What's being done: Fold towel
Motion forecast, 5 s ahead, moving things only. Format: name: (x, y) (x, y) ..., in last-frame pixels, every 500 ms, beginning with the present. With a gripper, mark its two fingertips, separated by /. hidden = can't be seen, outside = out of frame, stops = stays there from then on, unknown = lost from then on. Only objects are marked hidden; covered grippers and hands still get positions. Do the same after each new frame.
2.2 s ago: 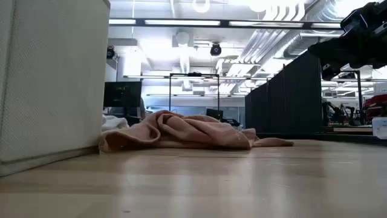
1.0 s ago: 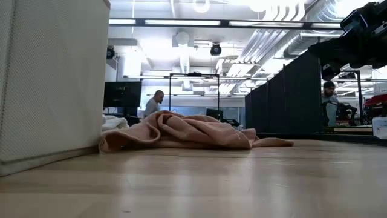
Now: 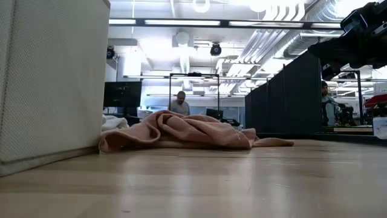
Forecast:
beige fabric bin: (44, 80) (44, 80) (44, 80) (44, 80) (44, 80) (44, 80) (44, 80) (44, 80) (45, 79) (55, 50) (98, 22)
robot's left gripper: (91, 48)/(91, 48) (95, 39)/(95, 39) outside outside outside outside outside (3, 15)/outside outside outside outside
robot's right gripper: (308, 51)/(308, 51) (305, 39)/(305, 39) outside outside outside outside outside outside outside outside outside

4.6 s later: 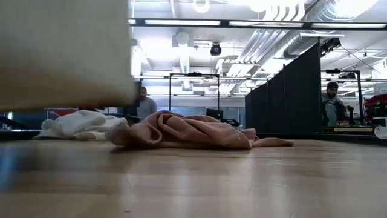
pink checked towel: (184, 133) (184, 133) (184, 133) (184, 133) (178, 134) (177, 135) (177, 135) (177, 135) (189, 138) (202, 141) (209, 143)
beige fabric bin: (57, 42) (108, 17) (192, 39) (202, 83) (201, 99) (201, 99) (201, 99) (201, 99) (212, 96) (216, 95) (207, 98)
robot's left gripper: (16, 16)/(16, 16) outside (169, 24)/(169, 24) (165, 73)/(165, 73) (160, 76)/(166, 76) (145, 34)/(150, 30) (115, 7)/(115, 2) (101, 34)/(98, 30) (106, 46)/(106, 42) (122, 60)/(127, 56) (117, 72)/(122, 69)
robot's right gripper: outside outside outside outside outside outside (257, 34)/(263, 37) (244, 72)/(256, 75) (246, 80)/(246, 80) (239, 78)/(239, 78) (238, 76)/(238, 76)

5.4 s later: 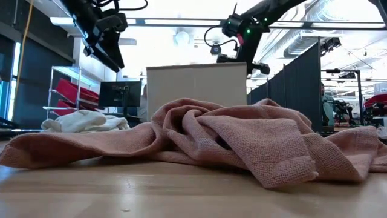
pink checked towel: (209, 143) (209, 143) (209, 143) (209, 143) (209, 143) (209, 143) (209, 143) (219, 129) (205, 113) (186, 98) (166, 82)
robot's left gripper: (118, 70)/(122, 67) (118, 70)/(121, 68) (117, 71)/(120, 68) (111, 58)/(105, 50) (96, 17)/outside (85, 106)/(65, 105) (58, 147)/(26, 161) (97, 73)/(97, 73) outside outside outside
robot's right gripper: (235, 85)/(235, 85) (236, 86)/(237, 87) (236, 59)/(244, 62) outside/(270, 2) outside outside outside outside outside outside outside

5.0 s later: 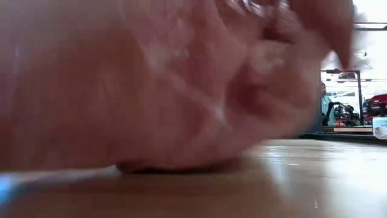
pink checked towel: (166, 82) (166, 117) (166, 151) (166, 151) (166, 151) (164, 151) (157, 147) (157, 127) (169, 124) (186, 137) (189, 135)
robot's left gripper: outside outside outside outside (317, 80)/(355, 54) (306, 158)/(336, 177) (268, 146)/(268, 146) outside outside outside outside
robot's right gripper: outside outside outside outside outside outside outside outside outside/(221, 5) (143, 84)/(150, 92) (145, 133)/(150, 132)

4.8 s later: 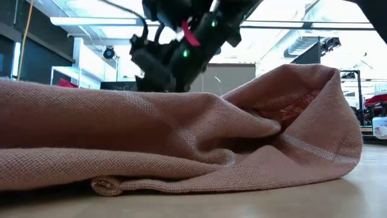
pink checked towel: (184, 136) (197, 133) (206, 121) (206, 136) (208, 143) (211, 146) (212, 146) (212, 144) stops
robot's left gripper: outside outside outside outside (14, 81)/(5, 70) outside outside outside (22, 87)/(2, 81) (32, 130)/(21, 133) (32, 145)/(23, 150)
robot's right gripper: (131, 122)/(141, 123) (182, 94)/(182, 94) (268, 26)/(268, 26) outside outside (295, 81)/(286, 85) (293, 137)/(282, 136) (283, 151)/(282, 150) (267, 68)/(267, 69) (273, 62)/(273, 62) (274, 62)/(274, 62)

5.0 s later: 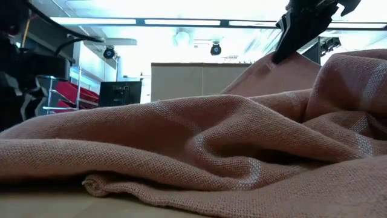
pink checked towel: (212, 142) (205, 112) (198, 82) (186, 61) (172, 51) (190, 67) (197, 93) (173, 105) (171, 89) (138, 78) (190, 72)
robot's left gripper: (32, 145)/(23, 150) (31, 126)/(31, 125) outside outside outside outside outside outside outside outside outside
robot's right gripper: (274, 62)/(274, 62) (264, 42)/(264, 43) outside outside outside outside outside outside outside outside outside

